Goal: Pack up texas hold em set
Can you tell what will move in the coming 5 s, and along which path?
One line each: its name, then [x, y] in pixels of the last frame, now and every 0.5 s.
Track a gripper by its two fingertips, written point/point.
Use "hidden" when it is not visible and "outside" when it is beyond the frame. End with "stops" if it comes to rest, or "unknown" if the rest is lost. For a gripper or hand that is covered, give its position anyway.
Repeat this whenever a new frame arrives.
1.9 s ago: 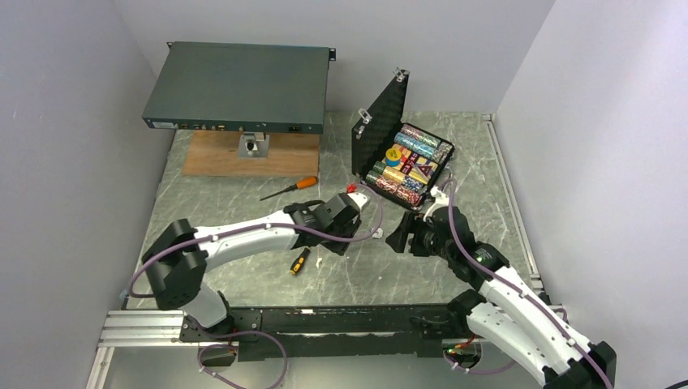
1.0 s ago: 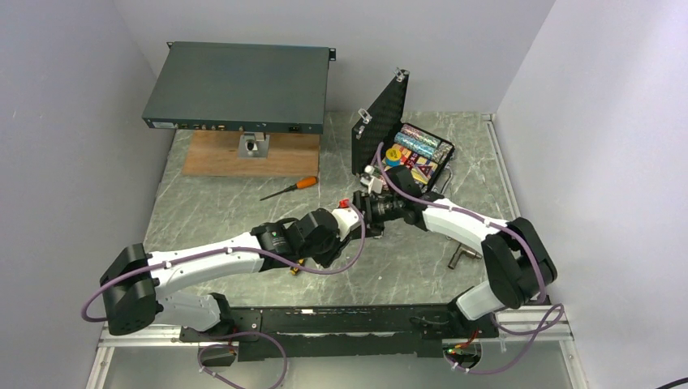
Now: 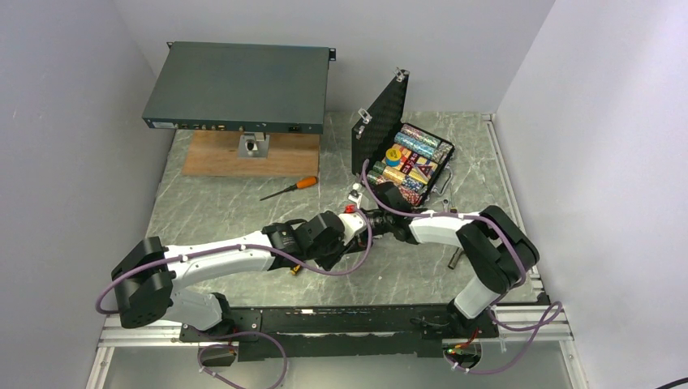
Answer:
robot's left gripper: [332, 250]/[339, 258] [335, 252]/[339, 257] [322, 235]/[343, 256] [294, 240]/[321, 256] [295, 242]/[323, 258] [298, 242]/[326, 258] [301, 243]/[328, 259] [311, 248]/[338, 264] [354, 244]/[376, 257] [367, 233]/[388, 245] [370, 227]/[385, 236]
robot's right gripper: [331, 252]/[334, 253] [331, 257]/[331, 257] [351, 243]/[351, 243] [420, 199]/[421, 199] [425, 183]/[426, 183] [424, 185]/[425, 186] [416, 186]/[427, 192] [412, 199]/[427, 205] [429, 219]/[442, 227] [433, 222]/[445, 230] [432, 224]/[445, 233]

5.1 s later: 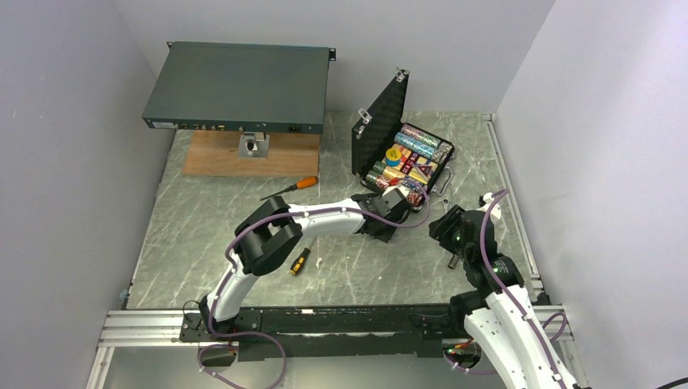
robot's left gripper: [370, 227]/[384, 235] [372, 228]/[384, 234] [374, 229]/[384, 235] [365, 231]/[371, 235] [348, 223]/[362, 233] [340, 223]/[356, 231] [345, 224]/[356, 229] [348, 223]/[356, 228] [346, 225]/[350, 227] [349, 215]/[365, 227] [352, 215]/[366, 226]
robot's right gripper: [432, 224]/[445, 233] [431, 225]/[444, 233] [432, 225]/[444, 233] [423, 231]/[436, 238] [407, 234]/[420, 241] [403, 233]/[417, 240] stops

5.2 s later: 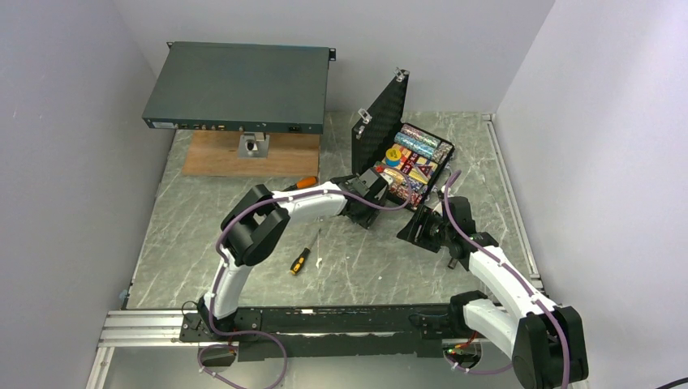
robot's left gripper: [354, 215]/[367, 224] [357, 215]/[367, 223] [357, 216]/[365, 222] [348, 217]/[356, 223] [343, 224]/[352, 230] [332, 233]/[341, 240] [330, 233]/[338, 240] [330, 233]/[339, 240] [325, 229]/[335, 237] [293, 223]/[320, 236] [289, 228]/[316, 240]
robot's right gripper: [399, 234]/[412, 240] [399, 234]/[412, 240] [398, 234]/[412, 240] [401, 230]/[414, 237] [381, 217]/[392, 226] [347, 223]/[355, 230] [334, 229]/[338, 236] [327, 237]/[329, 239] [331, 241]/[331, 242] [380, 206]/[380, 206] [420, 187]/[420, 187]

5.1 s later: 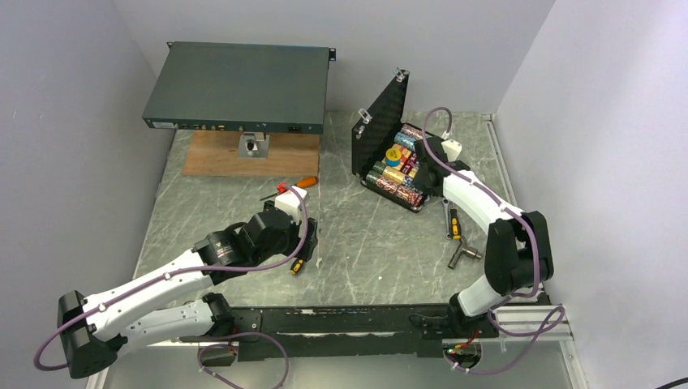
black poker case lid: [380, 121] [380, 121] [380, 121] [380, 121] [380, 121] [380, 121] [389, 127] [405, 153] [410, 160] stops
robot's left gripper: [289, 228]/[316, 240] [289, 229]/[316, 241] [288, 230]/[316, 242] [291, 195]/[320, 211] [288, 157]/[319, 178] [275, 168]/[307, 188] [281, 169]/[311, 189] [282, 170]/[313, 190] stops
robot's right gripper: [423, 186]/[423, 186] [425, 185]/[425, 185] [415, 182]/[426, 187] [398, 158]/[424, 169] [383, 93]/[400, 110] [379, 97]/[383, 102] [402, 110]/[403, 111] [428, 143]/[433, 149] [441, 162]/[451, 169] [437, 189]/[444, 192] [435, 195]/[439, 197]

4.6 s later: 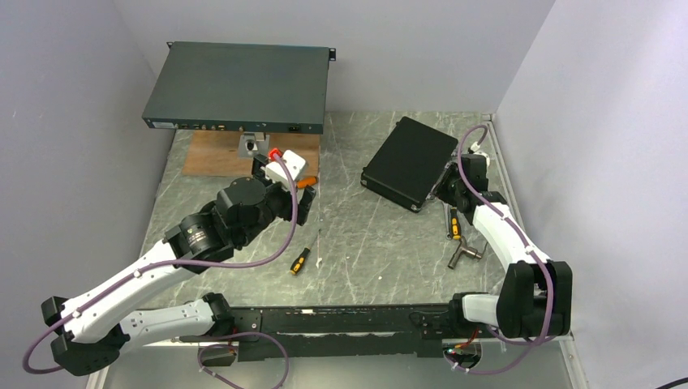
robot's left gripper: [285, 173]/[315, 192] [286, 174]/[315, 194] [286, 174]/[316, 194] [287, 175]/[317, 194] [286, 175]/[316, 195] [287, 175]/[317, 195] [288, 175]/[318, 195] [289, 175]/[320, 197] [294, 177]/[325, 200] stops
robot's right gripper: [436, 189]/[441, 192] [435, 197]/[438, 199] [437, 200]/[440, 202] [433, 198]/[436, 200] [434, 199]/[439, 204] [435, 205]/[439, 211] [433, 206]/[439, 215] [463, 162]/[476, 182] [464, 157]/[472, 168] [463, 154]/[468, 162] [463, 155]/[466, 160]

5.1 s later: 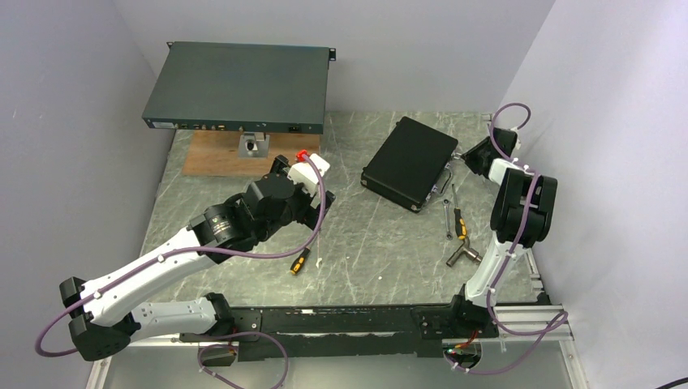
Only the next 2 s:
robot's left gripper: [296, 178]/[326, 201] [296, 178]/[326, 201] [296, 178]/[327, 201] [283, 176]/[316, 198] [201, 186]/[236, 193]
robot's right gripper: [463, 157]/[467, 162] [461, 162]/[465, 168] [457, 169]/[466, 178] [421, 176]/[447, 184] [432, 194]/[461, 199]

